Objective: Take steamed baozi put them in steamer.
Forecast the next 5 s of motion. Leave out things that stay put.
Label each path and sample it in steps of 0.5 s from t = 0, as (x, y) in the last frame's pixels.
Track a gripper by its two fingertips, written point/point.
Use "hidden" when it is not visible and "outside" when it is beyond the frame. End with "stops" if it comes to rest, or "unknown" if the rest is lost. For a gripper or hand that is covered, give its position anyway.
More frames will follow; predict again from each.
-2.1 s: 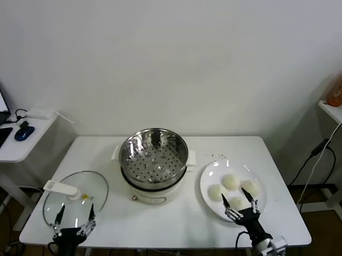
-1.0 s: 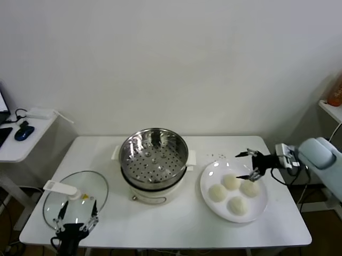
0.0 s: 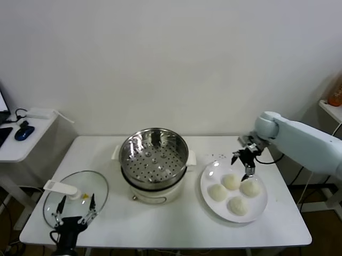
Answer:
white baozi: (231, 182) (231, 182) (231, 182) (229, 179) (218, 163) (208, 147) (193, 134) (167, 137) (156, 143) (156, 146) (155, 146)
robot's left gripper: (66, 193)/(93, 191) (66, 192)/(93, 190) (65, 194)/(92, 191) (65, 193)/(92, 191) (65, 193)/(92, 190) (65, 192)/(93, 190) (65, 193)/(93, 192) (61, 195)/(89, 193) (59, 197)/(88, 194) stops
robot's right gripper: (232, 165)/(242, 182) (229, 171)/(237, 187) (228, 173)/(236, 189) (229, 176)/(235, 189) (227, 169)/(234, 181) (209, 144)/(220, 156) (179, 127)/(193, 135) (154, 135)/(169, 139) (149, 142)/(163, 143) (149, 145)/(163, 146) (147, 143)/(165, 144)

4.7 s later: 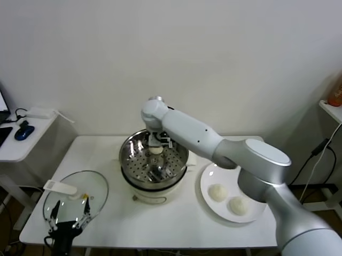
white baozi: (217, 193) (217, 193) (217, 193) (217, 193) (217, 193) (217, 193) (217, 193) (218, 191) (218, 183) (214, 166) (193, 142)
robot's left gripper: (59, 198)/(87, 195) (59, 198)/(87, 195) (59, 198)/(87, 195) (64, 197)/(91, 194) (63, 198)/(91, 195) (62, 199)/(90, 196) (62, 199)/(90, 196) (63, 198)/(91, 195) (63, 198)/(91, 195) (64, 196)/(92, 193) (68, 195)/(96, 193)
robot's right gripper: (146, 145)/(164, 146) (150, 139)/(170, 140) (175, 126)/(195, 134) (214, 140)/(227, 157) (224, 167)/(233, 185) (221, 178)/(228, 197) (215, 180)/(222, 198) (215, 184)/(220, 198) (215, 181)/(219, 194) (214, 155)/(217, 168) (190, 130)/(192, 143)

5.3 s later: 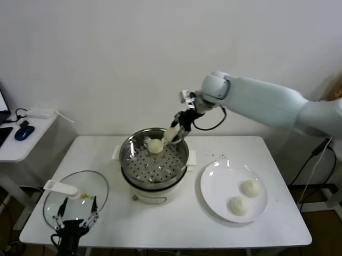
white baozi: (172, 135) (153, 144) (135, 153) (137, 156) (139, 158) stops
robot's right gripper: (167, 129)/(169, 142) (143, 141)/(145, 153) (134, 147)/(137, 159) (135, 150)/(138, 162) (138, 147)/(142, 164) (144, 143)/(149, 160) (174, 130)/(182, 148) (215, 150)/(224, 169) (235, 180)/(245, 200) (238, 191)/(248, 211) (234, 194)/(244, 213)

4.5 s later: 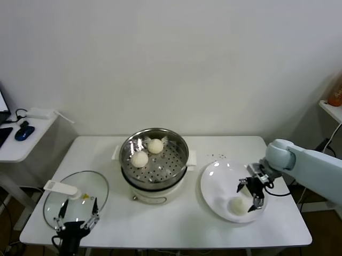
white baozi: (239, 206) (239, 206) (239, 206) (236, 193) (233, 180) (204, 146) (171, 149) (157, 163) (154, 172) stops
robot's right gripper: (238, 191)/(248, 211) (234, 194)/(244, 213) (234, 196)/(242, 212) (234, 194)/(241, 208) (226, 171)/(237, 185) (196, 138)/(211, 147) (160, 146)/(177, 150) (147, 163)/(163, 164) (145, 171)/(162, 172) (143, 174)/(163, 175) (144, 168)/(166, 169)

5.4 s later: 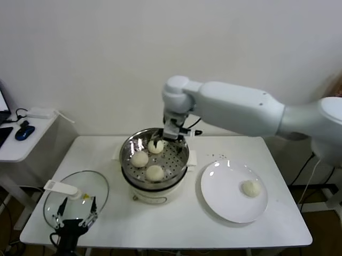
white baozi: (251, 188) (251, 188) (251, 188) (251, 188) (251, 188) (251, 188) (248, 182) (228, 153) (196, 127) (169, 138) (170, 149)
robot's left gripper: (67, 195)/(95, 194) (71, 188)/(99, 187) (72, 187)/(99, 187) (71, 189)/(99, 189) (71, 190)/(98, 189) (71, 188)/(98, 188) (71, 188)/(98, 187) (71, 186)/(99, 185) (71, 186)/(99, 186) (72, 184)/(99, 184) (74, 183)/(101, 183)
robot's right gripper: (157, 146)/(179, 152) (205, 130)/(216, 148) (244, 153)/(253, 172) (255, 170)/(263, 188) (250, 177)/(257, 195) (250, 180)/(256, 195) (249, 179)/(253, 191) (231, 146)/(233, 158) (196, 118)/(198, 131) (171, 131)/(174, 143) (171, 143)/(175, 155)

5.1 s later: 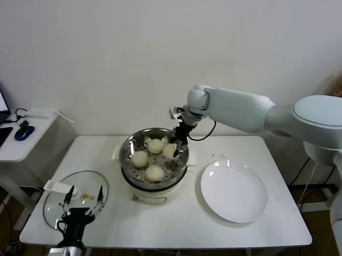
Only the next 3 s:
white baozi: (170, 151) (171, 155) (172, 158) stops
robot's right gripper: (172, 144)/(175, 156) (173, 149)/(177, 161) (171, 147)/(176, 163) (170, 139)/(175, 156) (185, 126)/(187, 144) (207, 117)/(201, 135) (213, 118)/(199, 133)

